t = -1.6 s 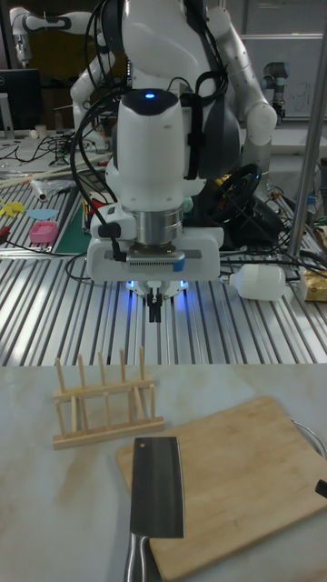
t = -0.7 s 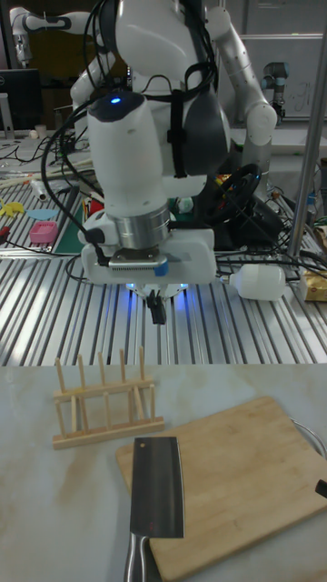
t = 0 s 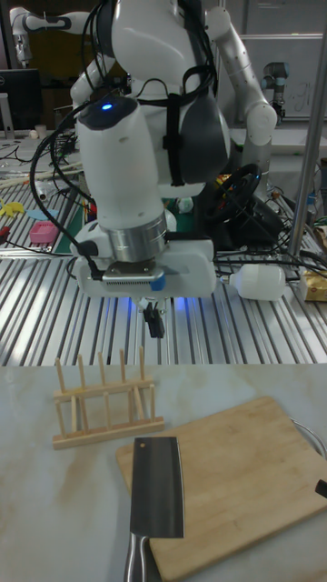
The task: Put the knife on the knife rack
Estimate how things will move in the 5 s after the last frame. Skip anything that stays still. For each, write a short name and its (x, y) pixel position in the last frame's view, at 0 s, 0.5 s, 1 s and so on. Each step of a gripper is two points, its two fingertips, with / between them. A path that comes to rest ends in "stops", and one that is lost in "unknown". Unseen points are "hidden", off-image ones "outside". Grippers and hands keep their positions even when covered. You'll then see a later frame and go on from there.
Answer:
robot gripper: (154, 337)/(160, 337) (149, 345)/(156, 345) (146, 350)/(153, 350) (146, 349)/(153, 350) (147, 354)/(154, 355) (148, 359)/(155, 360) (146, 371)/(153, 372) (143, 388)/(149, 389) (139, 404)/(146, 405) (134, 420)/(141, 421) (129, 436)/(135, 437)

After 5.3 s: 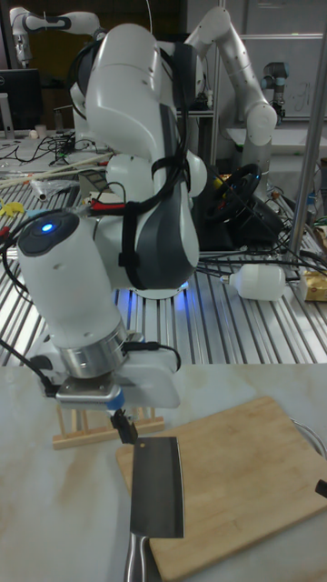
robot gripper: (127, 442)/(133, 443) (126, 450)/(132, 451) (124, 458)/(131, 460) (124, 463)/(131, 464) (124, 462)/(132, 464) (120, 464)/(137, 466) (117, 465)/(142, 469) (114, 467)/(147, 471) (111, 468)/(152, 474) (108, 470)/(157, 476) (105, 471)/(162, 479)

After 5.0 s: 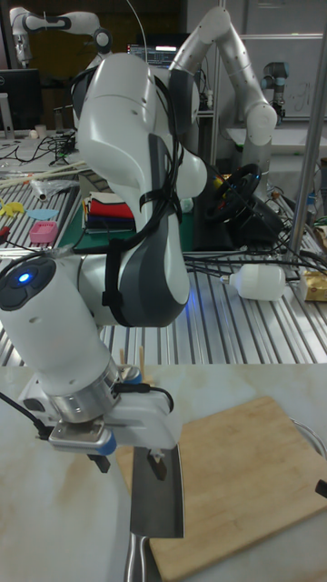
steel cleaver knife: (153, 509) (153, 509) (153, 509) (153, 509) (153, 509) (153, 509) (153, 509) (153, 509) (153, 509) (157, 511) (162, 514)
robot gripper: (105, 471)/(162, 479) (106, 486)/(163, 493) (106, 500)/(163, 507) (108, 510)/(164, 516) (110, 519)/(165, 525) (112, 528)/(167, 534) (115, 533)/(171, 538) (120, 536)/(175, 541) (124, 539)/(179, 545) (130, 540)/(176, 545) (135, 540)/(171, 545)

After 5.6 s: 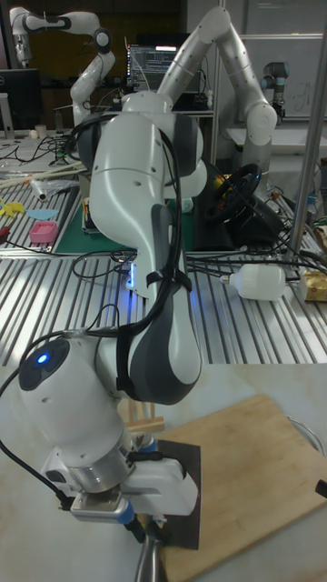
steel cleaver knife: (168, 517) (171, 518) (174, 518) (175, 518) (174, 519) (172, 520) (171, 521) (169, 522) (167, 523) stops
robot gripper: (142, 541)/(164, 544) (144, 541)/(163, 544) (145, 537)/(162, 540) (144, 530)/(162, 534) (138, 530)/(162, 534) (132, 529)/(163, 535) (126, 529)/(163, 535) (121, 528)/(163, 536) (115, 527)/(164, 536) (109, 527)/(164, 537) (110, 531)/(166, 542)

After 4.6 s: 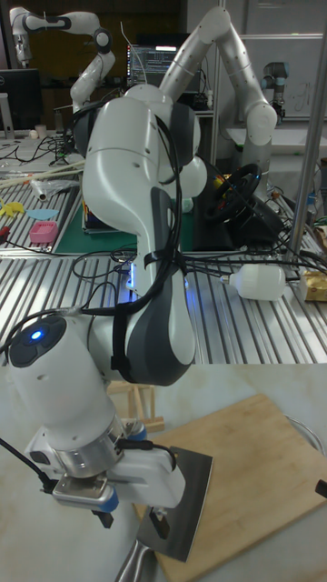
steel cleaver knife: (166, 524) (166, 524) (166, 524) (166, 524) (166, 524) (166, 524) (168, 525) (172, 527) (175, 529) (179, 531) (183, 532)
robot gripper: (108, 527)/(165, 537) (110, 533)/(166, 544) (113, 541)/(168, 552) (116, 548)/(171, 560) (120, 554)/(174, 566) (125, 560)/(178, 573) (129, 563)/(178, 575) (133, 564)/(176, 574) (138, 565)/(175, 574) (143, 566)/(173, 573) (147, 566)/(171, 572)

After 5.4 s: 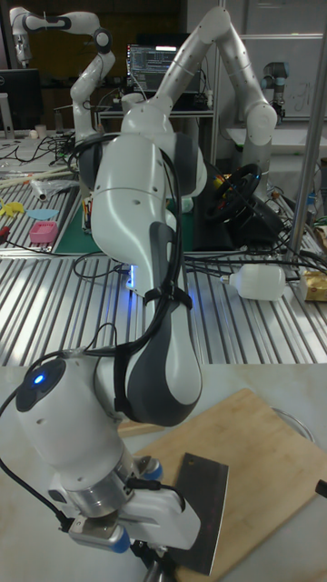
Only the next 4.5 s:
steel cleaver knife: (186, 534) (185, 532) (184, 531) (179, 526) (177, 516) (174, 501) (168, 479) (162, 457) (156, 435) (149, 414)
robot gripper: (151, 567)/(170, 572) (149, 563)/(169, 568) (148, 558)/(168, 565) (145, 550)/(166, 557) (144, 537)/(165, 543) (143, 517)/(163, 523) (138, 494)/(158, 500) (134, 471)/(153, 476) (128, 449)/(148, 454) (122, 430)/(141, 434)

